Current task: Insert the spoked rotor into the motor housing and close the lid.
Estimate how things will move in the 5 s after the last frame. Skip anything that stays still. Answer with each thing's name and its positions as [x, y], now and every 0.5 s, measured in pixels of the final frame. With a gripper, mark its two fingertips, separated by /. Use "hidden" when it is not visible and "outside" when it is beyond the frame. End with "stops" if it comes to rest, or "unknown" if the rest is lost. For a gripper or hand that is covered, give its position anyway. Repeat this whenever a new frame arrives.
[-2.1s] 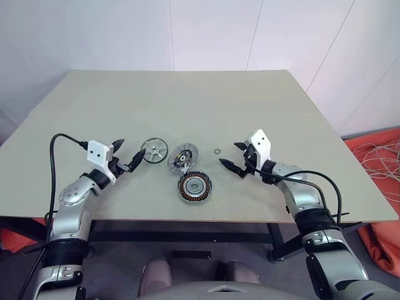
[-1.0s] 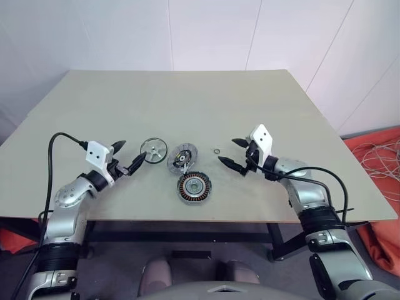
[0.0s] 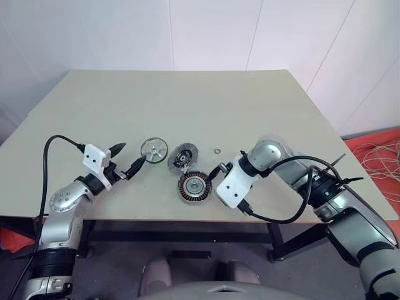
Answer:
motor housing with copper coils: [194, 187] [193, 180] [188, 179] [181, 177] stops
round grey motor lid: [182, 158] [201, 148] [191, 149] [181, 147] stops
small metal ring: [217, 151] hidden hidden hidden hidden [212, 150] [212, 150] [213, 151] [214, 154] [190, 167] [178, 171]
left gripper: [126, 143]/[146, 155] [129, 139]/[149, 151] [129, 138]/[150, 150] [130, 136]/[151, 148] [129, 135]/[150, 147] [126, 144]/[147, 154] [124, 148]/[145, 158] [125, 148]/[145, 159] [128, 147]/[147, 158] stops
right gripper: [207, 179]/[219, 195] [202, 181]/[211, 193] [197, 178]/[206, 190] [191, 175]/[200, 187] [189, 164]/[198, 183] [205, 147]/[203, 165] [213, 146]/[205, 155] [211, 150]/[208, 154] [214, 152]/[212, 156] [189, 164]/[188, 171] [178, 167]/[177, 174]

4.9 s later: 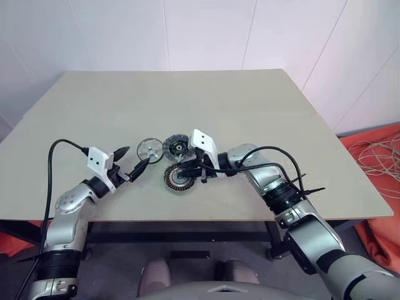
small metal ring: [178, 170] [178, 174] [179, 176] [181, 176] [182, 176] [182, 176] [182, 176] [182, 176] [182, 176] [182, 176] [187, 175]
left gripper: [130, 146]/[150, 157] [129, 148]/[149, 159] [129, 147]/[150, 157] [129, 146]/[150, 156] [131, 146]/[151, 157] [131, 146]/[151, 156] [131, 146]/[151, 156] [128, 144]/[149, 154] [130, 141]/[151, 149] [116, 152]/[135, 149] [138, 148]/[146, 147]
right gripper: [177, 166]/[177, 174] [178, 171]/[177, 176] [178, 165]/[176, 176] [177, 151]/[174, 175] [179, 161]/[178, 164] [177, 170]/[176, 173] [186, 173]/[185, 176] [184, 161]/[184, 164] [179, 174]/[179, 177] [195, 159]/[194, 175] [207, 154]/[204, 176]

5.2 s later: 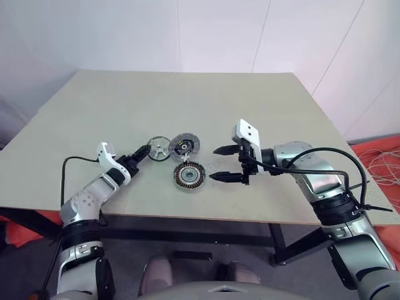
silver spoked rotor: [159, 149] [162, 146] [150, 149] [149, 157] [170, 164] [185, 162] [187, 168] [189, 171] [190, 170] stops
left gripper: [148, 146]/[151, 146] [159, 149]/[161, 151] [147, 154]/[149, 156] [144, 163]/[145, 166] [163, 171]/[164, 174] [178, 167]/[178, 172] [180, 171]/[181, 176] [182, 174]/[183, 178] [185, 174]/[185, 178] [186, 169]/[186, 179] [177, 164]/[174, 180]
right gripper: [212, 152]/[209, 176] [212, 151]/[208, 175] [213, 151]/[209, 175] [215, 151]/[210, 175] [218, 151]/[213, 174] [222, 151]/[217, 174] stops

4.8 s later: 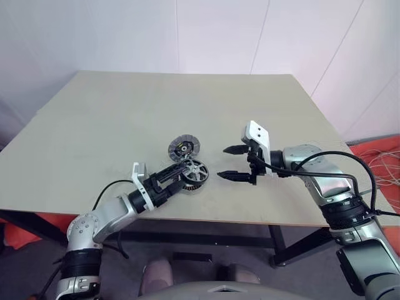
motor housing with copper coils: [189, 178] [189, 178] [187, 178] [185, 178] [182, 178] [183, 179] [183, 179] [183, 179] [183, 179] [180, 178] [177, 176]
silver spoked rotor: [193, 171] [193, 171] [191, 172] [188, 171] [182, 176] [183, 177] [183, 178] [183, 177] [183, 177] [180, 177] [178, 175]
left gripper: [186, 164]/[184, 182] [163, 164]/[158, 177] [116, 155]/[130, 160] [117, 152]/[135, 157] [121, 152]/[139, 157] [123, 152]/[141, 158] [124, 152]/[142, 159] [125, 152]/[143, 158] stops
right gripper: [223, 151]/[217, 174] [220, 156]/[215, 174] [214, 166]/[212, 171] [204, 172]/[203, 174] [199, 171]/[198, 174] [192, 170]/[191, 172] [177, 174]/[176, 178] [182, 169]/[189, 177] [189, 163]/[206, 175] [192, 169]/[210, 180] [189, 175]/[200, 183]

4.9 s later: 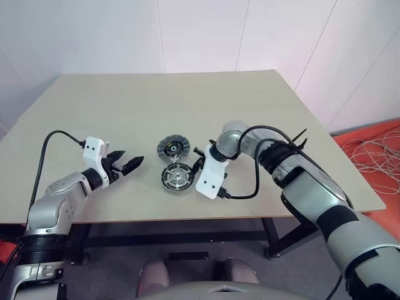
motor housing with copper coils: [177, 178] [177, 169] [180, 161] [175, 163] [169, 165] [165, 166] [166, 165] [174, 160] [187, 157] [179, 163] [173, 167]
round grey motor lid: [173, 149] [191, 142] [199, 147] [191, 145] [184, 142] [178, 141] [183, 142] [198, 143] hidden hidden hidden
silver spoked rotor: [177, 177] [178, 167] [181, 159] [175, 161] [170, 163] [165, 165] [166, 164] [171, 159] hidden hidden [173, 165]
left gripper: [126, 151]/[144, 156] [127, 149]/[146, 154] [130, 145]/[148, 150] [125, 147]/[143, 152] [120, 149]/[138, 154] [115, 151]/[134, 156] [116, 150]/[135, 155] [119, 149]/[138, 154] [121, 147]/[140, 153] stops
right gripper: [189, 177]/[201, 184] [186, 168]/[195, 178] [182, 162]/[191, 172] [178, 160]/[189, 176] [174, 158]/[187, 179] [171, 157]/[187, 182] [174, 162]/[184, 176] [180, 159]/[189, 170] [189, 155]/[199, 168] [180, 153]/[196, 175] [177, 148]/[192, 173]

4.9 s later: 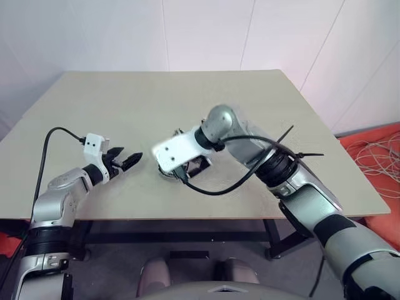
round grey motor lid: hidden hidden [197, 148] [182, 155] [173, 163] [172, 165] stops
left gripper: [124, 148]/[143, 152] [122, 150]/[140, 158] [124, 155]/[141, 168] [127, 160]/[144, 175] [130, 168]/[145, 184] [131, 174]/[146, 190] [131, 176]/[146, 192] [129, 177]/[145, 192] [129, 174]/[145, 190] [130, 173]/[145, 188] [130, 172]/[146, 187]
right gripper: [169, 149]/[186, 177] [212, 147]/[217, 159] [219, 143]/[217, 145] [185, 150]/[184, 153] [170, 160]/[169, 162] [170, 154]/[166, 167] [170, 151]/[166, 172] [170, 154]/[166, 176] [170, 154]/[167, 174] stops

